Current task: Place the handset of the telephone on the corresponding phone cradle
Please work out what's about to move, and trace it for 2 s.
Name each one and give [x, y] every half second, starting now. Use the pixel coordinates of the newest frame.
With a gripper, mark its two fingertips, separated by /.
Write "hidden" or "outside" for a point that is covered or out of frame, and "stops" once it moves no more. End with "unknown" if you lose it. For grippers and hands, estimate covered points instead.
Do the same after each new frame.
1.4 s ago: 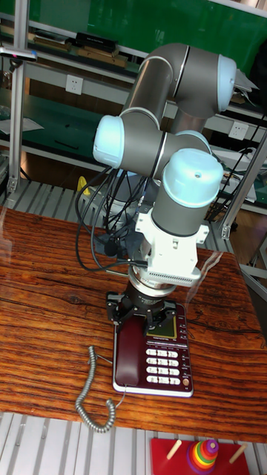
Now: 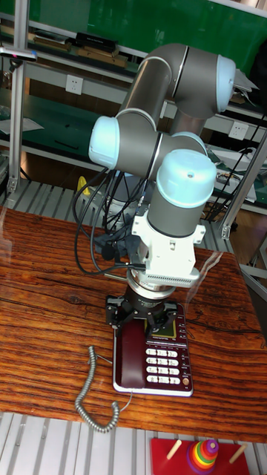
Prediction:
black robot gripper: [116, 336]/[146, 339] [117, 335]/[145, 338] [118, 334]/[143, 336] [115, 334]/[129, 336] [112, 335]/[116, 336]

